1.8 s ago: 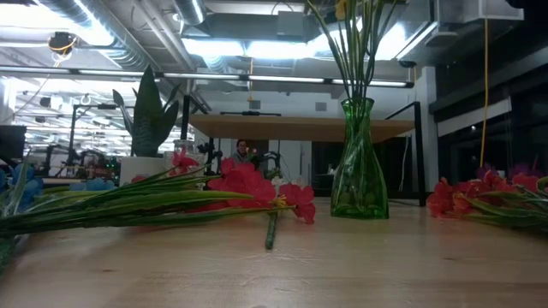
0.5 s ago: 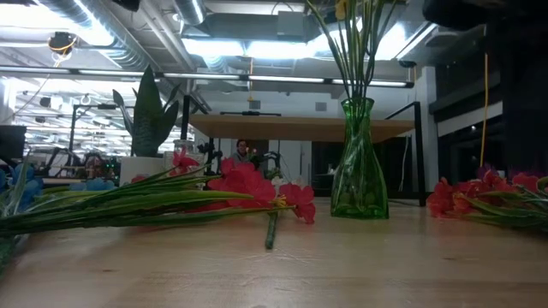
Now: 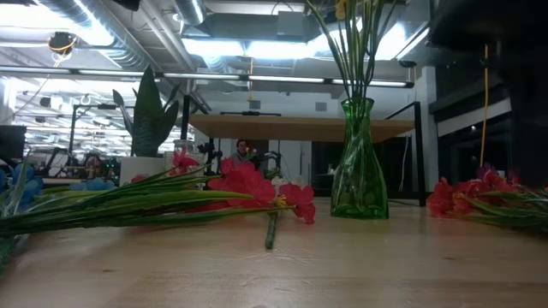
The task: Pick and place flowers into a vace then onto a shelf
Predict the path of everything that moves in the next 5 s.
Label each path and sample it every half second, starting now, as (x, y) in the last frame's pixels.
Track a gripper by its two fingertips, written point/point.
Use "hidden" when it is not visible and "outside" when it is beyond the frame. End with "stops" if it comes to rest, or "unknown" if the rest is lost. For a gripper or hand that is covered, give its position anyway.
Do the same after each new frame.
red artificial flower bunch: (495, 202) (494, 202) (490, 200) (487, 163) (485, 125) (469, 91) (460, 60) (448, 25) (430, 12) (404, 5) (380, 7)
robot's right gripper: (536, 188)/outside (538, 258)/outside outside outside outside outside (493, 50)/(494, 51) (457, 9)/(457, 10) outside outside outside

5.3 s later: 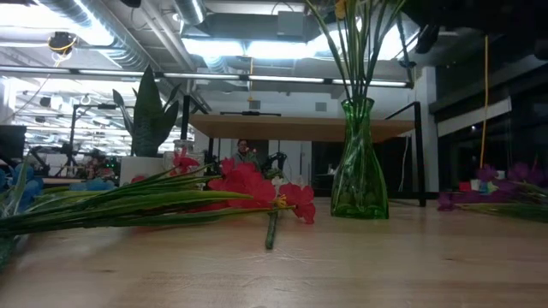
red artificial flower bunch: (378, 10) (370, 14) (368, 16) (367, 19) (366, 19) (367, 17) (365, 24) (361, 41) (357, 48) stops
robot's right gripper: outside outside outside outside outside outside outside (333, 1)/(332, 2) (329, 14)/(328, 16) (329, 17)/(327, 21) (336, 17)/(332, 26)

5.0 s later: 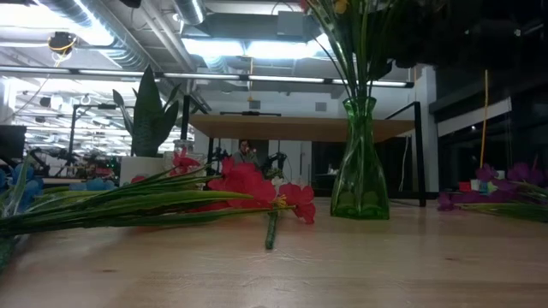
red artificial flower bunch: (356, 47) (355, 50) (355, 50) (352, 53) (340, 60) (336, 63) stops
yellow artificial flower bunch: (354, 65) (353, 65) (353, 65) (352, 65) (344, 68) stops
robot's right gripper: (336, 17)/(332, 26) (346, 36)/(340, 44) (345, 24)/(339, 34) (347, 30)/(341, 39) (339, 45)/(339, 46) (341, 44)/(339, 47) (359, 41)/(355, 46) (377, 48)/(374, 52) (441, 77)/(441, 78) outside outside

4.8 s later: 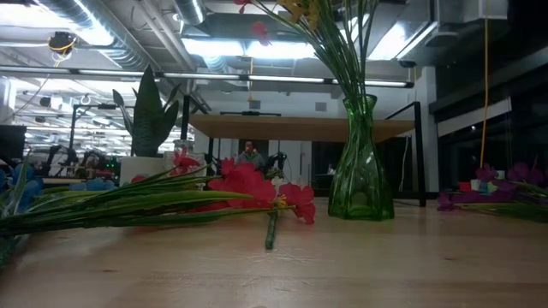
purple artificial flower bunch: (503, 193) (503, 193) (503, 193) (501, 194) (499, 194) (497, 195) (486, 180) (470, 135) (448, 59) (418, 15) (387, 10)
robot's right gripper: outside outside outside outside outside outside outside (515, 129)/(515, 129) (471, 75)/(471, 75) outside outside

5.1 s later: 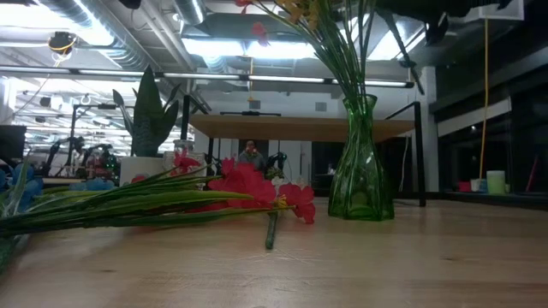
red artificial flower bunch: (336, 63) (336, 64) (336, 64) (336, 66) (337, 68) (338, 66) (339, 63) (340, 62) (341, 62) (344, 62) (347, 63)
purple artificial flower bunch: (381, 10) (370, 11) (360, 17) (354, 24) (342, 41) (342, 48) (342, 55) (344, 53) (344, 53) (343, 56) (342, 58)
green glass vase: (360, 160) (360, 160) (360, 160) (360, 160) (358, 159) (353, 159) (348, 159) stops
yellow artificial flower bunch: (340, 68) (340, 68) (339, 68) (337, 69) (333, 70) (330, 68) (326, 66) stops
robot's right gripper: outside outside outside outside (348, 28)/(348, 28) (346, 49)/(345, 52) (347, 56)/(343, 61) (363, 26)/(349, 43) (358, 25)/(345, 44) (338, 38)/(331, 49) (334, 46)/(333, 47)

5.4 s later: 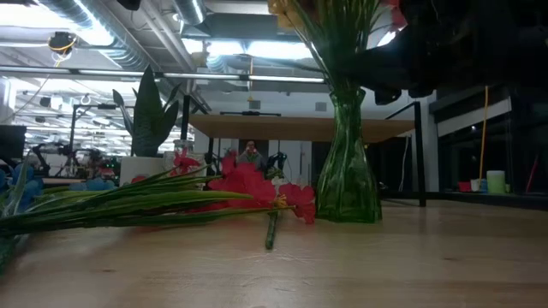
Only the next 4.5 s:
robot's right gripper: (334, 65)/(333, 66) (335, 68)/(333, 71) (336, 60)/(331, 66) (334, 57)/(332, 59) (334, 68)/(333, 68) (335, 75)/(334, 76) (339, 74)/(332, 81) (343, 51)/(335, 60) (354, 41)/(344, 51) (362, 51)/(352, 59)

